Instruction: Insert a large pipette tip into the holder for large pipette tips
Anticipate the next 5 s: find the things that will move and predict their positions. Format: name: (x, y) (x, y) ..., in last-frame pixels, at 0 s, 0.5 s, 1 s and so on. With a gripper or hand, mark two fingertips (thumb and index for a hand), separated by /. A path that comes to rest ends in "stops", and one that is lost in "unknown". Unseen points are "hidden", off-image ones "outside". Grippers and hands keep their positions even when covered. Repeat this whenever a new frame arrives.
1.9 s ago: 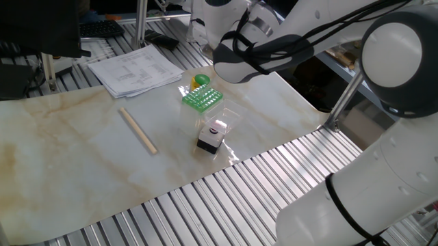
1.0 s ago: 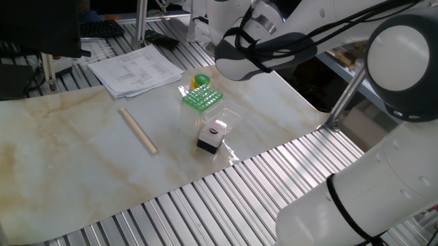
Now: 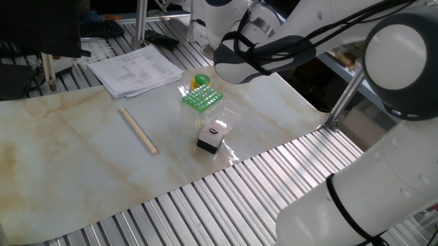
gripper: (228, 66)/(226, 65) (227, 66)/(225, 65) (226, 68)/(224, 66) (225, 69)/(223, 68) (223, 71)/(222, 69) (223, 71)/(221, 70) (222, 71)/(220, 70) (222, 72)/(220, 70) (222, 72)/(220, 70) (222, 72)/(220, 70) (230, 78)/(210, 62)

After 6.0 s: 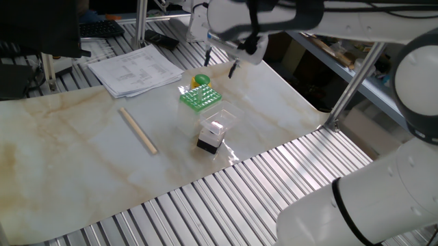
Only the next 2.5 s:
human hand: outside outside (79, 20)/(87, 21) (82, 21)/(89, 22) (84, 23)/(92, 23) (87, 25)/(94, 25)
gripper: (230, 77)/(207, 63) (230, 77)/(207, 63) (230, 77)/(207, 63) (219, 70)/(219, 70) (222, 70)/(222, 70) (225, 69)/(225, 69)

